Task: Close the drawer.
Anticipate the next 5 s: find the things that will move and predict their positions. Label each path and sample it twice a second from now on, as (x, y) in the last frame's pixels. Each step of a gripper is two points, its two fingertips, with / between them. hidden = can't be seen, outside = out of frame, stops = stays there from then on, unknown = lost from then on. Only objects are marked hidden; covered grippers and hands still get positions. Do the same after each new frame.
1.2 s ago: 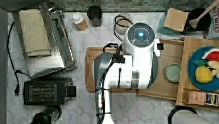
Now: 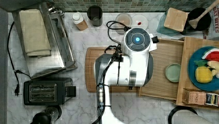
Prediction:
wooden drawer with black handle: (162, 69) (162, 69) (162, 69) (162, 69) (163, 69) (164, 69) (173, 70) (187, 71) (194, 72) stops
small green bowl: (174, 73) (174, 73) (174, 73) (174, 73) (174, 73) (175, 73) (184, 74) hidden hidden hidden hidden
gripper: (131, 55)/(128, 54) (128, 57)/(125, 56) (126, 54)/(123, 53) (125, 57)/(122, 57) (126, 63)/(123, 63) (130, 66)/(127, 66) (142, 64)/(139, 64) (162, 67)/(159, 67) (168, 68)/(165, 68) stops

